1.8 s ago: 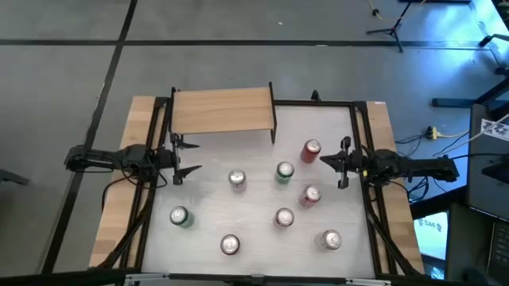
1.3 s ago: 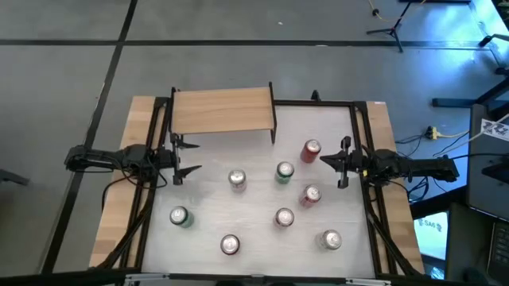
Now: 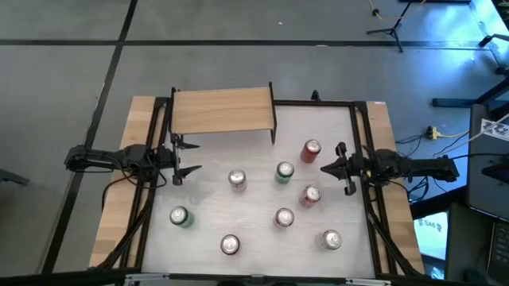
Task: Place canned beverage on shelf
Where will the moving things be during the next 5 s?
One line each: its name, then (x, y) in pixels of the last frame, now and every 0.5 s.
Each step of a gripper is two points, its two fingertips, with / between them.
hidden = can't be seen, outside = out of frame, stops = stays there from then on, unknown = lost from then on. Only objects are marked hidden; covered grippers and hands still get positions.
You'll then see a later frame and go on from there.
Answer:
robot's right gripper: (320, 169)/(320, 169) (333, 158)/(329, 150) (348, 157)/(341, 141) (325, 145)/(330, 129) (316, 151)/(321, 136) (311, 154)/(314, 140) (310, 154)/(312, 140) (308, 154)/(310, 140) (304, 153)/(307, 139) (304, 153)/(306, 139) (304, 158)/(307, 141)

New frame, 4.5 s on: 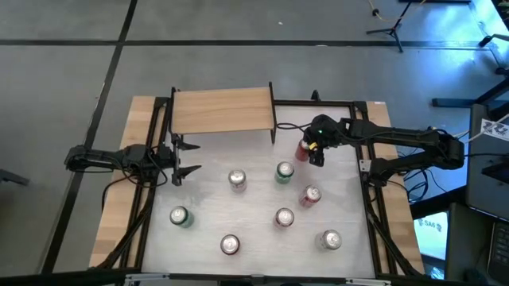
red soda can: (305, 149) (305, 150) (305, 150) (304, 153) (301, 147) (293, 134) (282, 117) (270, 99) (261, 88) stops
robot's right gripper: (304, 153)/(306, 139) (304, 158)/(307, 141) (304, 158)/(307, 140) (303, 159)/(305, 145) (302, 157)/(303, 143) (293, 139)/(293, 123) (276, 119)/(274, 102) (269, 97)/(268, 81) (263, 93)/(262, 77) stops

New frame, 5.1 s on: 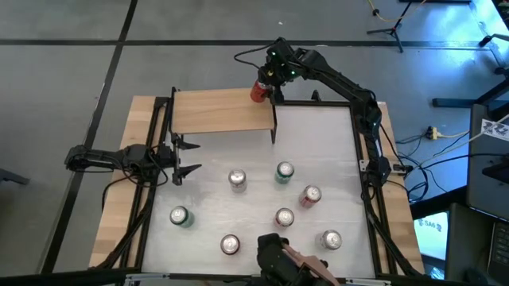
robot's right gripper: (263, 95)/(262, 80) (263, 97)/(262, 78) (262, 96)/(261, 77) (259, 94)/(259, 74) (265, 91)/(266, 71) (261, 83)/(265, 63) (253, 84)/(259, 67) (251, 87)/(256, 70) (251, 87)/(256, 71) (252, 88)/(254, 76) (253, 92)/(252, 79)

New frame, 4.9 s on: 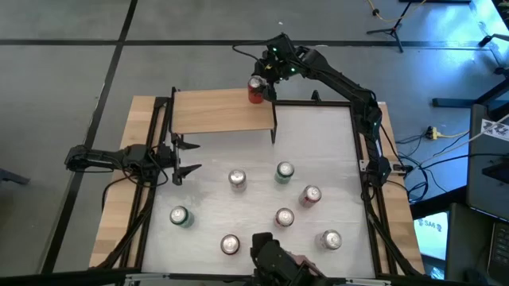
robot's left gripper: (201, 147)/(202, 165) (201, 147)/(202, 165) (201, 147)/(202, 165) (201, 147)/(202, 165) (201, 147)/(202, 165) (201, 147)/(202, 165) (201, 147)/(202, 165) (201, 148)/(202, 165) (201, 147)/(201, 164) (195, 143)/(193, 160) (206, 141)/(205, 157)
robot's right gripper: (253, 91)/(254, 78) (253, 92)/(252, 79) (252, 91)/(251, 77) (252, 91)/(251, 77) (252, 90)/(252, 77) (252, 90)/(252, 76) (253, 93)/(253, 75) (254, 90)/(254, 70) (254, 84)/(256, 64) (261, 125)/(255, 103) (287, 154)/(278, 133)

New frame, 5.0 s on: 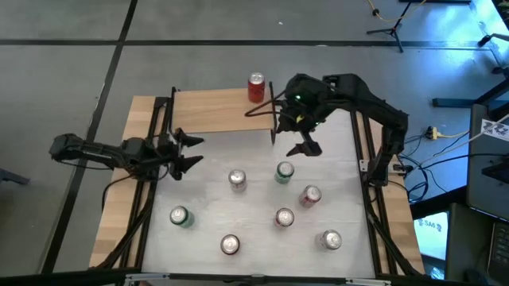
silver soda can: (238, 181) (238, 181) (238, 181) (238, 181) (238, 181) (238, 181) (238, 181) (238, 181) (240, 181) (244, 172) (241, 136)
robot's left gripper: (206, 141)/(205, 157) (236, 156)/(238, 175) (236, 162)/(241, 181) (239, 157)/(244, 176) (247, 160)/(252, 178) (239, 164)/(245, 180) (237, 166)/(242, 182) (238, 170)/(243, 187) (240, 174)/(244, 187) (247, 166)/(251, 181) (247, 130)/(252, 145)
robot's right gripper: (287, 154)/(278, 133) (278, 148)/(268, 125) (259, 136)/(251, 110) (284, 146)/(276, 123) (300, 155)/(294, 133) (301, 159)/(299, 138) stops

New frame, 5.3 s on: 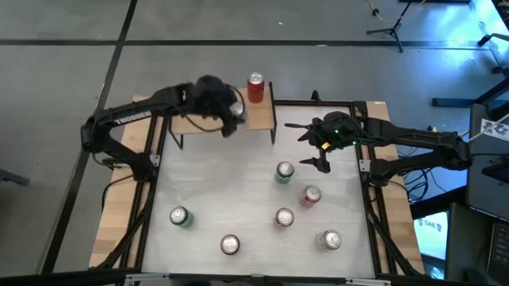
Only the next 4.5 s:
silver soda can: (239, 114) (235, 93) (230, 84) stops
robot's left gripper: (238, 105)/(243, 118) (233, 84)/(239, 95) (228, 77)/(236, 87) stops

